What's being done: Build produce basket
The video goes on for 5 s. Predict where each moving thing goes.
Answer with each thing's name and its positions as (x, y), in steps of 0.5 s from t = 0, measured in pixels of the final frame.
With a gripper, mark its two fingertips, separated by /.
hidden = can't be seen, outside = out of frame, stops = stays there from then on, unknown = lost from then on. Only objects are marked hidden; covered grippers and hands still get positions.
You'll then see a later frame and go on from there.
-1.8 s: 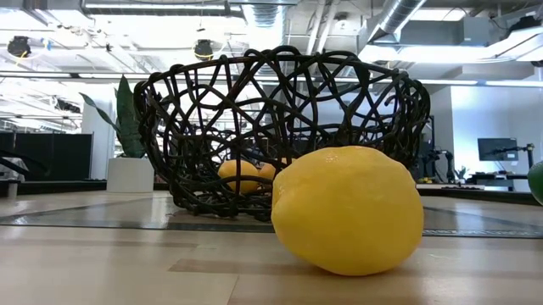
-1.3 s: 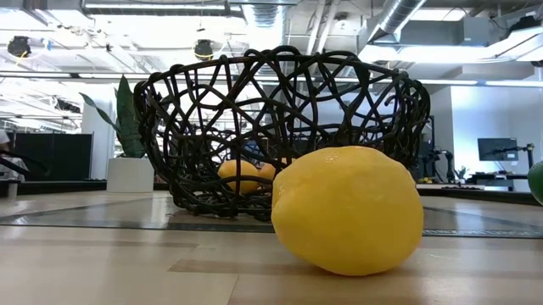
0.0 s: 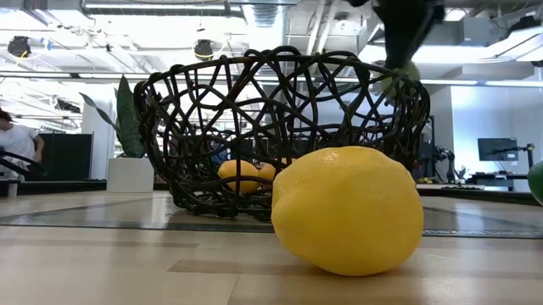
green fruit: (400, 81) (323, 91) hidden hidden hidden hidden hidden hidden hidden hidden hidden
robot's left gripper: outside outside outside outside outside (202, 33)/(207, 31) (224, 109)/(228, 112) (257, 126)/(257, 125) (280, 114)/(280, 111) (264, 132)/(259, 133) (269, 145)/(261, 147)
robot's right gripper: (393, 78)/(395, 78) (320, 86)/(322, 89) (350, 151)/(352, 153) (351, 159)/(357, 165) (324, 117)/(339, 134) outside/(294, 7) outside/(373, 0) outside outside outside outside

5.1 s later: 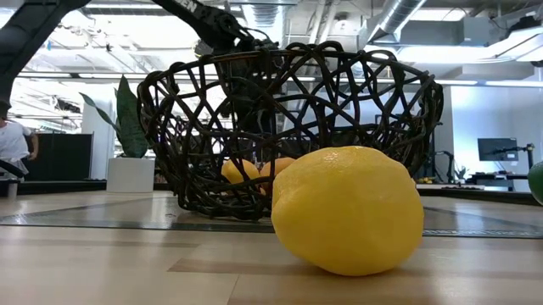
yellow lemon: hidden hidden hidden hidden hidden hidden (267, 122) (264, 81) (258, 19) (257, 90) (269, 148)
robot's left gripper: (272, 146)/(265, 148) (269, 161)/(265, 164) (279, 157)/(272, 163) (276, 169)/(269, 177) (277, 174)/(270, 181) (271, 187)/(265, 194) (270, 161)/(268, 164) (275, 93)/(273, 86) (274, 41)/(270, 19) (278, 122)/(283, 113) (289, 152)/(292, 148)

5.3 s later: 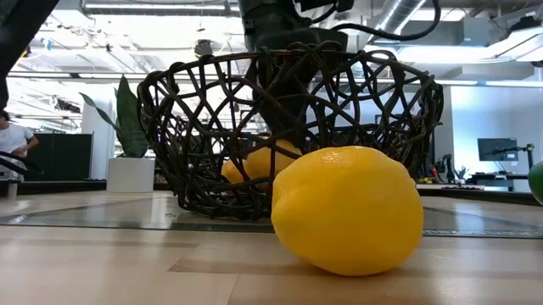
robot's left gripper: (290, 152)/(299, 148) (296, 131)/(301, 127) (274, 75)/(275, 78) (246, 50)/(252, 50) (227, 21)/(234, 16) (228, 18)/(233, 14) (225, 28)/(233, 26) (227, 41)/(226, 38) (226, 51)/(222, 43) (227, 54)/(224, 45) (229, 53)/(227, 44)
robot's right gripper: outside outside (427, 12)/(431, 17) (459, 53)/(465, 59) (446, 83)/(452, 89) (412, 137)/(430, 140) (385, 144)/(411, 148) (382, 146)/(412, 150) (383, 176)/(413, 177) (387, 184)/(416, 183) (389, 156)/(418, 158)

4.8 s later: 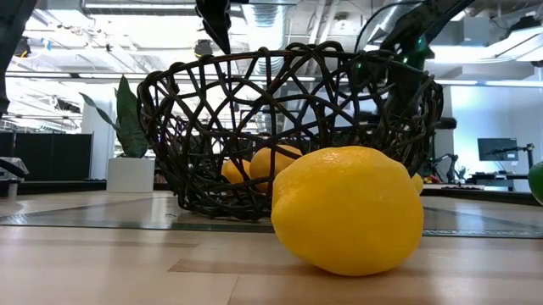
robot's right gripper: (382, 161)/(411, 164) (393, 156)/(421, 158) (418, 158)/(426, 159) (420, 160)/(428, 157) (425, 159)/(429, 153) (411, 159)/(415, 154) (408, 158)/(414, 158) (399, 156)/(405, 158) (406, 157)/(412, 159) (404, 177)/(410, 177) (399, 190)/(405, 189)

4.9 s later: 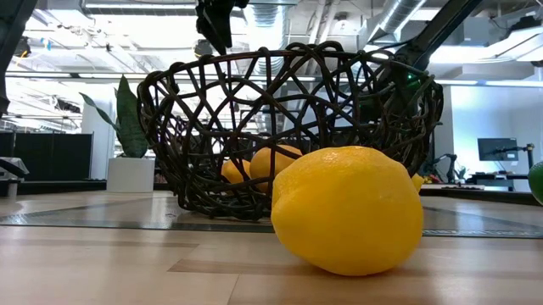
yellow pear: (397, 182) (397, 182) (398, 182) (396, 177) (379, 137) (356, 100) (331, 80) (297, 87) (241, 148) (225, 158) (225, 158)
robot's right gripper: (401, 190)/(406, 189) (402, 191)/(409, 187) (398, 191)/(407, 188) (401, 192)/(407, 191) (375, 145)/(381, 147) (346, 82)/(347, 95) (301, 74)/(303, 89) (314, 63)/(313, 87) (324, 78)/(323, 95) (350, 102)/(358, 109) (320, 100)/(332, 109)

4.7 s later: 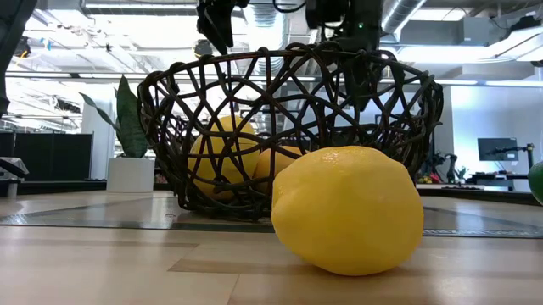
robot's left gripper: (225, 55)/(230, 47) (225, 55)/(230, 47) (226, 55)/(230, 47) (225, 55)/(230, 47) (225, 55)/(230, 47) (235, 51)/(231, 50) (234, 52)/(232, 50) (233, 54)/(240, 47) stops
robot's right gripper: (353, 105)/(363, 110) (308, 95)/(319, 107) (311, 111)/(322, 124) (295, 147)/(305, 157) (296, 159)/(304, 166) (295, 158)/(301, 165) (294, 158)/(300, 165) (303, 171)/(307, 177) (299, 161)/(302, 167) (297, 158)/(300, 163) (300, 175)/(302, 179)

